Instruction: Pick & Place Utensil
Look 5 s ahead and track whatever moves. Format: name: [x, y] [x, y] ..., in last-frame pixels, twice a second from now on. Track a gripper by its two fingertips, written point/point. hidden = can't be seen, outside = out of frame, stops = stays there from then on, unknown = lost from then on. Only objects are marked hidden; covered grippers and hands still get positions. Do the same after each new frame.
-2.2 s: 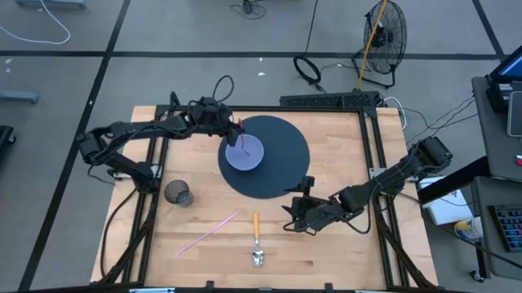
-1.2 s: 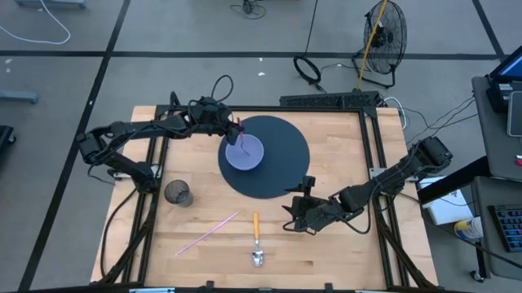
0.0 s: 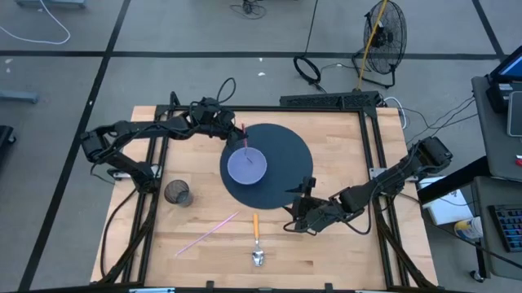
robot's left gripper: [247, 134]/[248, 136] [248, 137]/[248, 138] [249, 143]/[249, 145] [249, 141]/[250, 143] [244, 138]/[246, 142] [248, 138]/[249, 140] [248, 138]/[250, 142] [249, 134]/[252, 140] [247, 128]/[251, 135] [233, 114]/[237, 123] [222, 155]/[219, 168]

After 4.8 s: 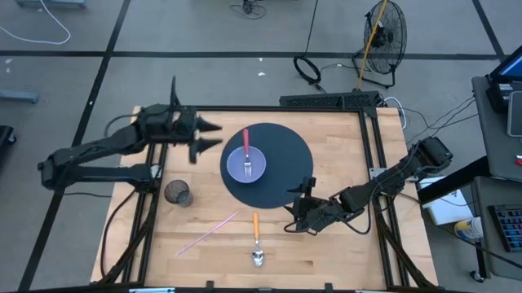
orange-handled spoon: [257, 240] [257, 240] [257, 240] [257, 240] [257, 240] [257, 240] [256, 239] [252, 238] [237, 239] [232, 238] [229, 235]
robot's left gripper: [222, 128]/[223, 140] [229, 184]/[227, 200] [235, 216]/[232, 231] [250, 225]/[248, 240] [261, 225]/[257, 239] [265, 225]/[263, 238] [263, 227]/[261, 240] [255, 226]/[253, 238] [240, 230]/[237, 243] [237, 226]/[235, 235] [222, 230]/[224, 236]
robot's right gripper: [284, 205]/[286, 191] [280, 213]/[280, 198] [282, 225]/[280, 210] [283, 228]/[280, 212] [289, 225]/[287, 210] stops

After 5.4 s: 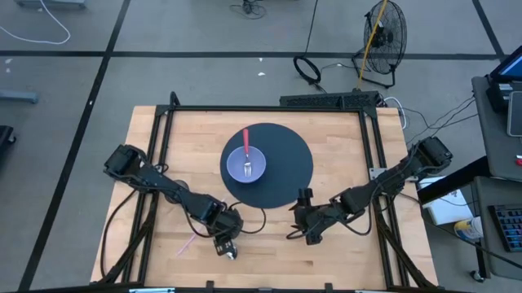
robot's left gripper: [222, 233]/[224, 241] [220, 231]/[227, 244] [227, 228]/[237, 238] [225, 224]/[234, 232] [229, 222]/[233, 227] [229, 224]/[230, 229] [233, 226]/[233, 231] [239, 224]/[240, 236] [241, 220]/[242, 232] [237, 222]/[237, 234] [228, 226]/[228, 238]

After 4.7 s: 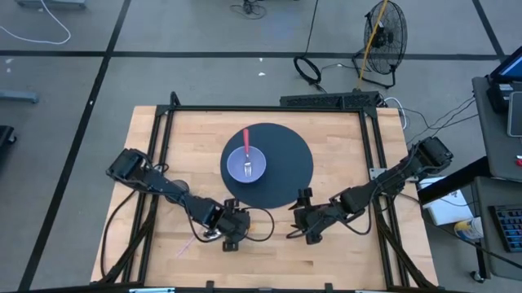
orange-handled spoon: [228, 231] [229, 232] [229, 230] [229, 230] [231, 228] [239, 212] [245, 190] [250, 169] [245, 160] [241, 150] [241, 149]
robot's left gripper: [234, 224]/[234, 236] [229, 225]/[228, 237] [227, 228]/[227, 231] [227, 228]/[227, 230] [235, 225]/[235, 228] [247, 213]/[247, 215] [248, 175]/[250, 177] [258, 160]/[260, 162] [247, 143]/[248, 145] [241, 142]/[242, 143] [242, 141]/[244, 142]

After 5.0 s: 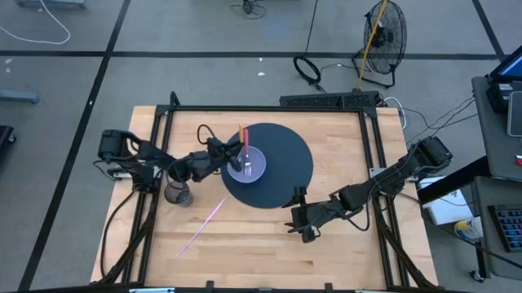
robot's left gripper: [242, 141]/[244, 142] [242, 141]/[244, 142] [240, 142]/[243, 144] [241, 142]/[243, 143] [244, 140]/[246, 142] [229, 144]/[230, 145] [218, 165]/[218, 167] [204, 188]/[204, 190] [195, 195]/[195, 197] [186, 199]/[188, 207] [180, 201]/[182, 210]
robot's right gripper: [284, 222]/[282, 207] [284, 222]/[282, 207] [284, 222]/[282, 207] [284, 222]/[282, 207] [284, 222]/[282, 207] [283, 220]/[281, 205] [279, 215]/[278, 200] [278, 211]/[277, 196] stops

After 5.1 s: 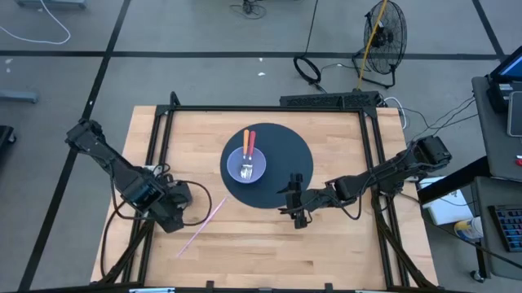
gray translucent cup: [179, 194] [179, 194] [177, 194] [187, 195] [206, 195] [229, 206] [247, 215] [249, 218] [251, 220] stops
robot's left gripper: [181, 200]/[183, 209] [179, 200]/[181, 208] [175, 203]/[176, 205] [176, 204]/[176, 204] [202, 205]/[202, 206] [230, 217]/[230, 217] [245, 230]/[245, 230] [245, 228]/[245, 229] [247, 231]/[246, 233] [250, 227]/[246, 234] [249, 219]/[246, 226]
robot's right gripper: [278, 207]/[277, 193] [278, 207]/[277, 193] [278, 207]/[277, 193] [278, 207]/[277, 193] [278, 207]/[277, 193] [279, 206]/[278, 192] [292, 207]/[291, 192] [294, 211]/[292, 196] stops

